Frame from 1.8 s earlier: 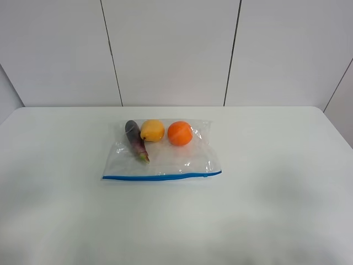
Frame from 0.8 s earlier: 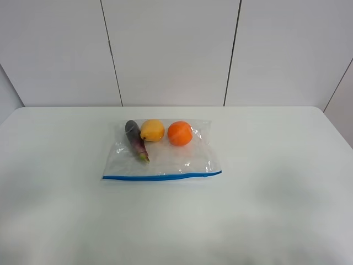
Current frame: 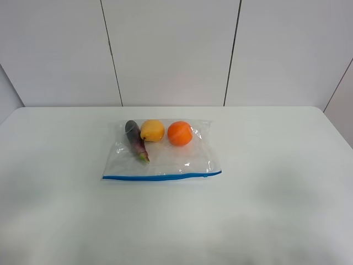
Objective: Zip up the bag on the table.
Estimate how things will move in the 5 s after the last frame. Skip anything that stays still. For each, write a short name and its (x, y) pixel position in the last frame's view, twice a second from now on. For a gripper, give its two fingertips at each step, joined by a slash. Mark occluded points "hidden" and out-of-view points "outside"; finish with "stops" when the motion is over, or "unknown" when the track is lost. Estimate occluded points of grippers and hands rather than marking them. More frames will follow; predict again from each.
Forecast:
right gripper: outside outside outside outside (331, 112)/(344, 120) (307, 124)/(318, 129) (282, 138)/(291, 142) (263, 151)/(275, 155) (247, 162)/(264, 168) (226, 168)/(241, 176) (212, 168)/(224, 177)

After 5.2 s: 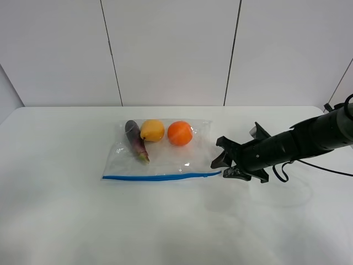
clear zip bag with blue zipper containing produce: (162, 150) (162, 150) (162, 150) (157, 145) (151, 134) (150, 125) (150, 124) (149, 124) (153, 123) stops
right gripper: (211, 167)/(223, 177) (209, 172)/(219, 180) (211, 174)/(215, 178) (206, 164)/(207, 166) (198, 146)/(199, 149) (196, 132)/(197, 135) (196, 131)/(197, 134) (193, 130)/(194, 132) (195, 125)/(196, 127) stops

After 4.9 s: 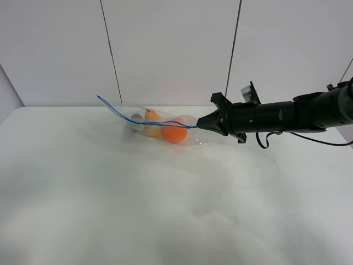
left gripper: outside outside outside outside (34, 84)/(14, 71) (88, 98)/(62, 84) (119, 110)/(88, 91) (140, 118)/(108, 97) (159, 129)/(130, 107) (180, 138)/(157, 120) (195, 135)/(177, 123)

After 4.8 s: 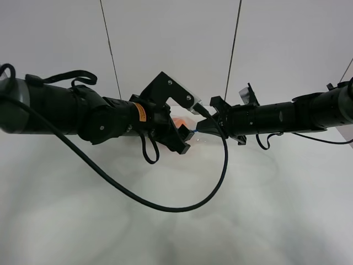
left gripper: (194, 133)/(175, 121) (198, 139)/(180, 126) (200, 143)/(185, 130) (196, 140)/(187, 133) (194, 137)/(190, 135) (192, 136)/(190, 135) (185, 135)/(183, 133) (171, 131)/(170, 129) (161, 128)/(159, 126) (149, 125)/(147, 123) (136, 122)/(134, 120)

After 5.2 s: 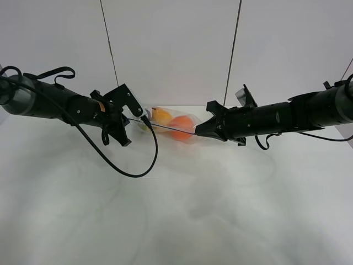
left gripper: (130, 120)/(128, 119) (117, 119)/(115, 117) (111, 119)/(109, 117) (107, 117)/(105, 115) (108, 117)/(106, 115) (106, 120)/(104, 117) (104, 122)/(99, 118) (88, 114)/(78, 119) (66, 91)/(56, 101) (45, 79)/(36, 89) (18, 65)/(13, 76)
right gripper: (195, 132)/(196, 135) (195, 133)/(197, 135) (197, 134)/(198, 137) (199, 136)/(200, 138) (200, 136)/(201, 138) (200, 137)/(201, 139) stops

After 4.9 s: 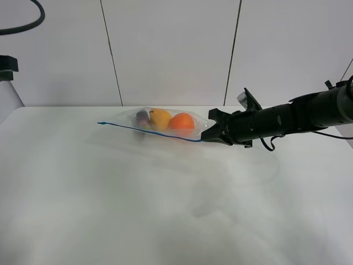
clear zip bag with blue zipper containing produce: (156, 124) (156, 125) (156, 126) (157, 128) (157, 128) (157, 129) (157, 129) (157, 129) (157, 129) (158, 131) (158, 131)
right gripper: (201, 139)/(202, 141) (201, 140)/(202, 142) (201, 141)/(202, 143) (201, 142)/(202, 144) (202, 143)/(203, 145) (202, 143)/(203, 145) (202, 143)/(203, 146) (202, 144)/(203, 146) (202, 144)/(203, 146) (203, 145)/(204, 147) (200, 145)/(209, 149)

